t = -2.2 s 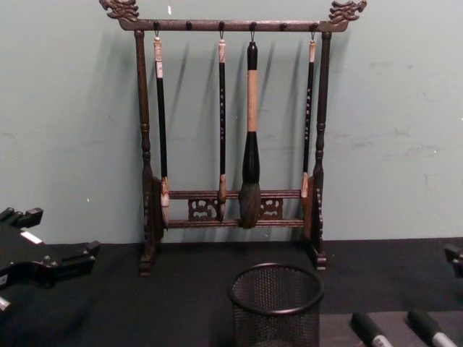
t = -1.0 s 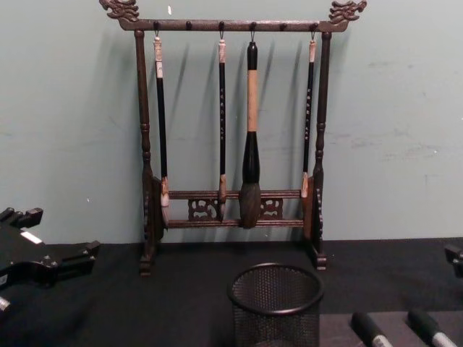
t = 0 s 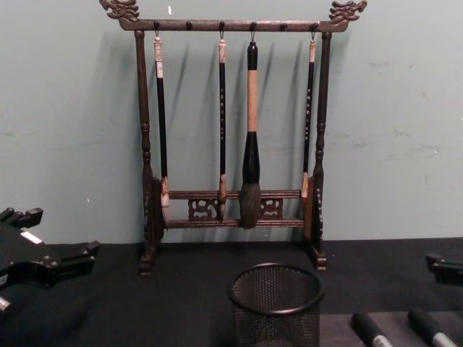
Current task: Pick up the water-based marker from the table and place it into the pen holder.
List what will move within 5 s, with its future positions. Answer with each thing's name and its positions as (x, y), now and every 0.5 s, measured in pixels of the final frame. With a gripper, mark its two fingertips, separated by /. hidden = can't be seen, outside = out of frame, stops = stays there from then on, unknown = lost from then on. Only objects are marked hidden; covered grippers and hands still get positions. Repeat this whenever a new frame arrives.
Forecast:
right gripper: (430, 262)/(462, 240) (409, 280)/(462, 257) (403, 299)/(457, 277) (399, 309)/(452, 288) (397, 316)/(450, 296) (397, 321)/(451, 303) (397, 325)/(451, 307) (397, 325)/(451, 307) (400, 324)/(447, 308) (409, 321)/(438, 311) (416, 318)/(433, 312)

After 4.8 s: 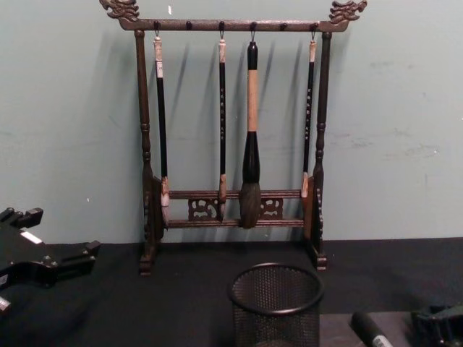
black marker with white label: (449, 345) (450, 344) (449, 280) (417, 245) (376, 219) (336, 193) (298, 193) (281, 205) (269, 214) (264, 219) (262, 237)
right gripper: (415, 319)/(433, 313) (416, 318)/(433, 311) (410, 245)/(429, 240) (375, 204)/(394, 199) (333, 174)/(352, 169) (291, 145)/(310, 139) (248, 143)/(268, 136) (229, 157)/(247, 149) (216, 167)/(234, 159) (211, 173)/(229, 165) (209, 176)/(230, 165)

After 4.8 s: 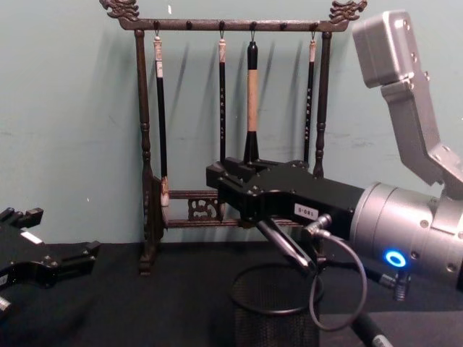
black marker with white label: (263, 220) (260, 263) (266, 307) (270, 315) stops
right gripper: (211, 175)/(229, 166) (206, 177)/(232, 164) (198, 179)/(237, 161) (192, 182)/(244, 159) (239, 175)/(295, 157) (279, 211)/(335, 195) (313, 257)/(368, 242) (348, 303)/(401, 290) (352, 322)/(404, 308) (350, 334)/(401, 319) (348, 340)/(398, 324)

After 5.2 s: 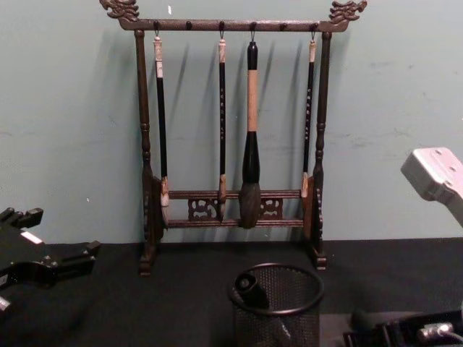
black marker with white label: (383, 345) (383, 345) (383, 345) (384, 346) (387, 327) (373, 260) (322, 203) (282, 205) (271, 216) (269, 245) (270, 283)
right gripper: (347, 340)/(398, 325) (347, 340)/(398, 325) (361, 336)/(385, 329) (363, 335)/(382, 329) (364, 308)/(382, 302) (352, 234)/(370, 228) (302, 177)/(320, 171) (260, 176)/(279, 170) (249, 188)/(268, 181) (246, 195)/(267, 188) (250, 191)/(281, 183)

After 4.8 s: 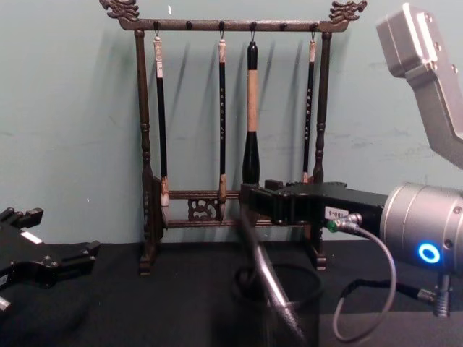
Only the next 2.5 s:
black marker with white label: (270, 280) (270, 287) (270, 293) stops
right gripper: (244, 194)/(268, 187) (260, 185)/(301, 177) (276, 176)/(333, 167) (363, 229)/(423, 215) (387, 252)/(448, 237) (391, 261)/(453, 247)

